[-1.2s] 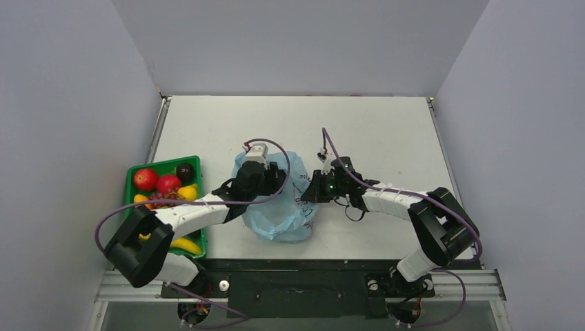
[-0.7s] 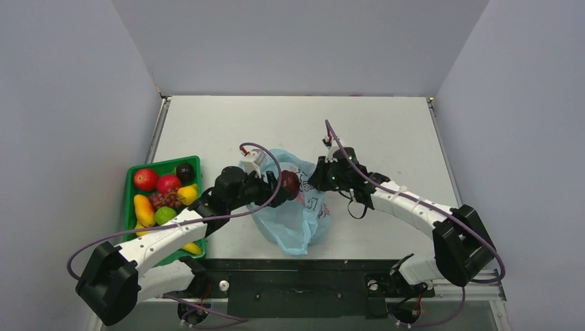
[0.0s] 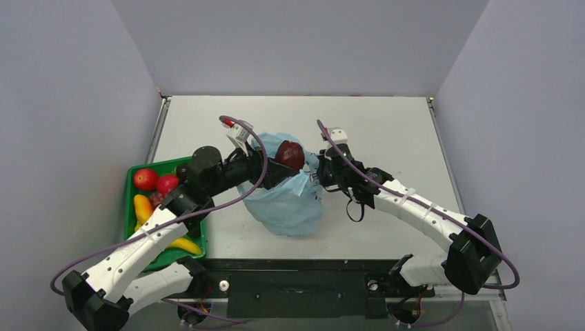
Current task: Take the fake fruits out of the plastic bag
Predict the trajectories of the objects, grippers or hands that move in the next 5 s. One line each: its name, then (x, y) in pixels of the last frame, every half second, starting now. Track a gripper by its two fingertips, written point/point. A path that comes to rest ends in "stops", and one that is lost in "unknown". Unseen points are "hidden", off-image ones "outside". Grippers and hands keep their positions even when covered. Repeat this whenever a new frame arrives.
light blue plastic bag: (283, 187) (286, 191) (290, 199) (292, 208) (290, 208) (290, 208) (290, 208) (289, 208) (290, 207) (298, 202) (315, 195)
dark red fake fruit: (290, 155) (290, 165) (286, 178) (283, 198) (280, 198) (282, 198) (282, 198) (282, 198) hidden (271, 172) hidden
robot's left gripper: (283, 164)/(293, 169) (288, 174)/(297, 177) (284, 186)/(293, 185) (274, 210)/(286, 210) (270, 205)/(283, 206) (264, 206)/(285, 209) (268, 194)/(287, 198) (273, 203)/(293, 208) (279, 192)/(293, 196) (235, 178)/(251, 178) (175, 209)/(190, 196)
robot's right gripper: (318, 172)/(318, 172) (320, 176)/(320, 176) (325, 180)/(325, 180) (324, 185)/(324, 185) (322, 185)/(322, 185) (322, 185)/(322, 185) (319, 183)/(319, 183) (319, 184)/(319, 184) (321, 184)/(321, 184) (341, 182)/(341, 182) (349, 178)/(349, 178)

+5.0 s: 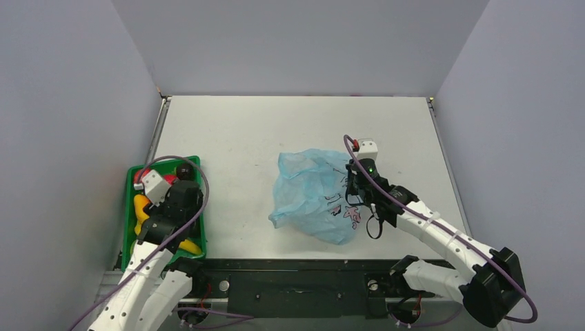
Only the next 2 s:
light blue plastic bag: (316, 195) (324, 202) (344, 191) (370, 181) (374, 179)
robot's left gripper: (172, 212)/(186, 199) (153, 233)/(167, 206) (156, 218)/(171, 193) (151, 178)/(170, 157) (113, 165)/(134, 146)
robot's right gripper: (350, 178)/(350, 178) (352, 177)/(352, 177) (380, 165)/(380, 165) (384, 158)/(411, 165) (435, 149)/(466, 157)

